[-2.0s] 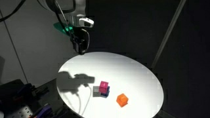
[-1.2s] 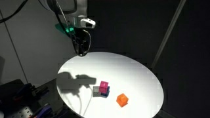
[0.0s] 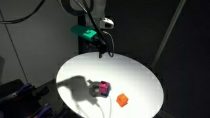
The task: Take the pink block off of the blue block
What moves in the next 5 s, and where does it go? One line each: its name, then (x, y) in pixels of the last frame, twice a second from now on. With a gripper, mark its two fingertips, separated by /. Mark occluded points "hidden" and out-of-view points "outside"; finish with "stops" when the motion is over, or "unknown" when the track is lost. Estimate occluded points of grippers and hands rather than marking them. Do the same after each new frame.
gripper: (100, 58)/(90, 52) (107, 64)/(97, 58) (110, 73)/(100, 67) (113, 78)/(102, 73) (113, 78)/(102, 73) (112, 78)/(101, 73) (111, 79)/(100, 74) (112, 81)/(100, 77) (111, 82)/(99, 79) (111, 84)/(99, 81) (111, 86)/(99, 83)

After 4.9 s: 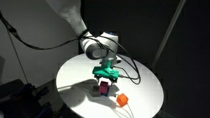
pink block: (104, 87) (104, 87) (104, 87) (102, 83) (97, 77) (90, 73) (84, 71) (80, 73) (80, 76) (80, 78) (81, 79)
gripper: (111, 86)/(99, 83) (109, 88)/(101, 86) (108, 88)/(101, 86) (107, 83)/(100, 81) (101, 77)/(94, 75) (94, 74)/(87, 72) (87, 71)/(80, 70) (83, 73)/(77, 71) (83, 77)/(77, 75) (85, 77)/(80, 75) (88, 77)/(79, 74)

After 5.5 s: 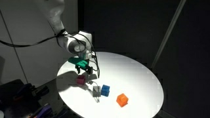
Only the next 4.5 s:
gripper: (88, 78)/(79, 74) (86, 77)/(77, 73) (86, 77)/(76, 73) (86, 77)/(77, 73) (87, 71)/(78, 67) (84, 69)/(75, 65) (78, 69)/(68, 65) (72, 68)/(61, 63) (73, 59)/(62, 54) (70, 55)/(61, 50)

